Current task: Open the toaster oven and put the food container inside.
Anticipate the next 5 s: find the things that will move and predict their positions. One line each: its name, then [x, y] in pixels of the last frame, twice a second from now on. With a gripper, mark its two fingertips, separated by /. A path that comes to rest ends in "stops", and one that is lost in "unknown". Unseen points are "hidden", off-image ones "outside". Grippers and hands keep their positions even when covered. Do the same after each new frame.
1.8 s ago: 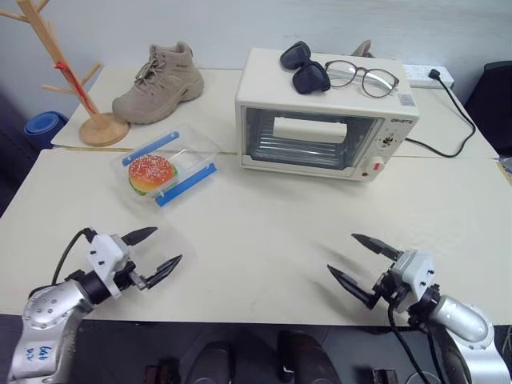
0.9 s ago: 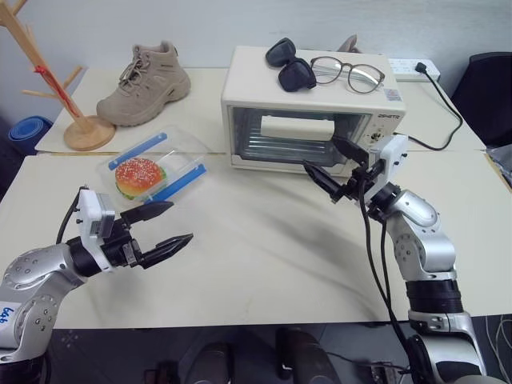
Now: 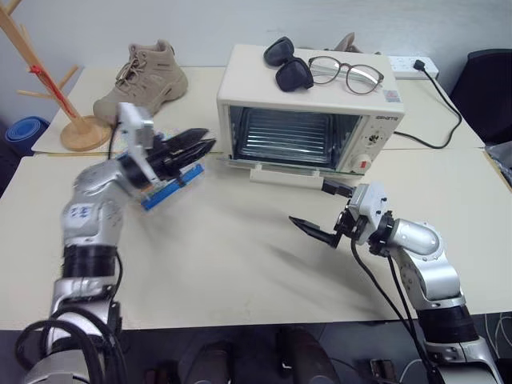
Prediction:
glass toaster oven door with white handle: [290, 168] [295, 194] [297, 197] [298, 201] [291, 201] stops
clear food container with blue clips and burger: [151, 169] [162, 164] [167, 164] [172, 163] [163, 165] [159, 167] [176, 174] [217, 184] [257, 209] [257, 225] [257, 230]
left gripper: [209, 130]/[216, 141] [236, 179]/[237, 182] [145, 192]/[162, 191] [55, 205]/[88, 201] [91, 177]/[102, 177] [120, 172]/[117, 175] [136, 170]/[134, 172] [176, 166]/[174, 169] [227, 158]/[225, 163] [227, 143]/[226, 148] [218, 147]/[216, 151]
right gripper: [315, 182]/[289, 217] [349, 226]/[326, 259] [340, 207]/[318, 244] [331, 187]/[310, 229] [331, 181]/[309, 223] [335, 185]/[311, 225] [344, 194]/[319, 232] [360, 206]/[333, 239] [374, 214]/[344, 244] [375, 213]/[343, 242] [371, 211]/[340, 241]

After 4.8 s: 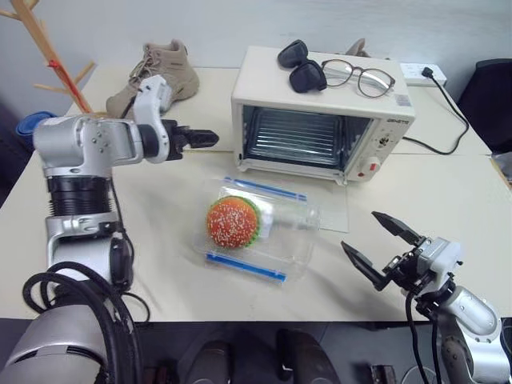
clear food container with blue clips and burger: [257, 230] [256, 230] [255, 231] [257, 220] [265, 191] [273, 185] [276, 192] [289, 183] [301, 157] [304, 140] [298, 139]
left gripper: [219, 137]/[218, 141] [216, 163]/[214, 166] [213, 189]/[211, 192] [218, 190]/[216, 193] [224, 165]/[223, 169] [218, 151]/[216, 155] [199, 141]/[197, 145] [227, 203]/[226, 206] [267, 176]/[267, 180] [262, 161]/[264, 171] [235, 182]/[238, 207]
right gripper: [371, 212]/[341, 242] [371, 208]/[340, 239] [370, 205]/[339, 237] [369, 205]/[337, 238] [365, 208]/[333, 240] [358, 224]/[333, 253] [350, 249]/[334, 274] [305, 241]/[303, 247] [305, 184]/[304, 188] [310, 172]/[309, 176] [331, 195]/[330, 199]

